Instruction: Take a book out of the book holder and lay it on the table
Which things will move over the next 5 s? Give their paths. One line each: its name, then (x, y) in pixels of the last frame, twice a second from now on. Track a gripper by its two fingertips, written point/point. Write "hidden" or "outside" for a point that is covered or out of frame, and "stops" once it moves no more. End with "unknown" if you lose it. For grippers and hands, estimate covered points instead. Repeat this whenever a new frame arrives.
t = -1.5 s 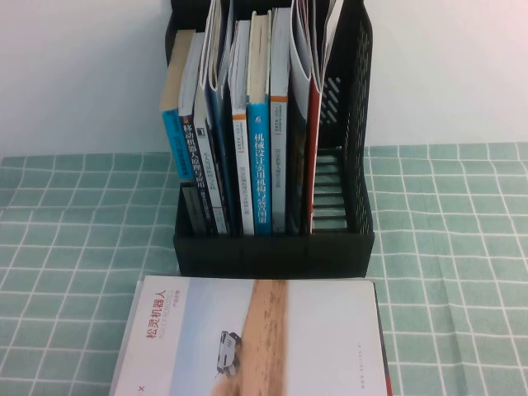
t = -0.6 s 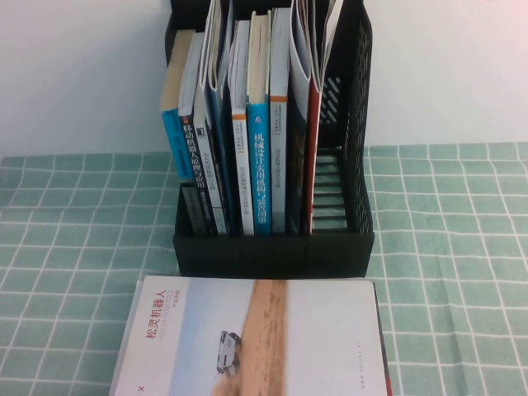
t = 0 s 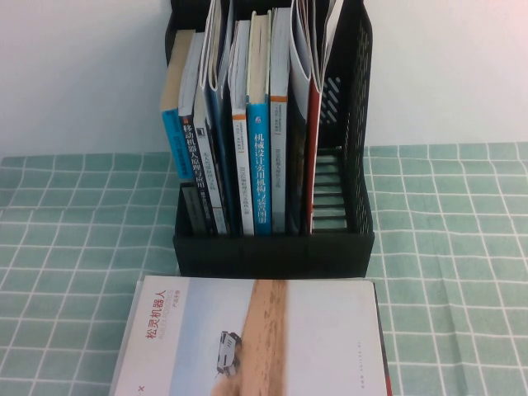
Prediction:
red and white booklet: (316, 107) (316, 107) (316, 107) (316, 107) (316, 107) (317, 107) (320, 107) (322, 107) (322, 110) (330, 112) (371, 83)
robot's left gripper: outside outside outside (166, 161)/(166, 161) (313, 135)/(313, 135) (310, 111)/(310, 111) (313, 148)/(313, 148) (322, 118)/(322, 118) (317, 117)/(317, 117) (300, 112)/(300, 112) (272, 49)/(272, 49)
robot's right gripper: outside outside outside outside (439, 195)/(439, 195) (329, 192)/(349, 170) (309, 168)/(326, 151) (325, 151)/(332, 145) (326, 154)/(333, 148) (349, 123)/(351, 122) (394, 27)/(395, 27)

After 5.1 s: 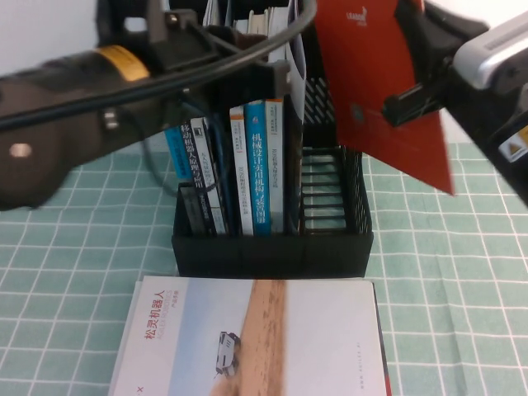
red and white booklet: (380, 76) (336, 150) (291, 224) (277, 252) (270, 269) (264, 292) (264, 335) (265, 341) stops
robot's left gripper: (258, 48)/(258, 48) (112, 69)/(112, 69) (100, 159)/(100, 159) (145, 267)/(145, 267) (143, 256)/(143, 256) (145, 264)/(145, 264) (148, 270)/(148, 270) (136, 265)/(136, 265) (53, 248)/(53, 248) (93, 268)/(93, 268) outside
robot's right gripper: outside outside (324, 158)/(324, 156) (247, 262)/(246, 260) (222, 252)/(222, 251) (216, 296)/(216, 295) (211, 385)/(208, 345) (231, 142)/(232, 140) outside outside outside

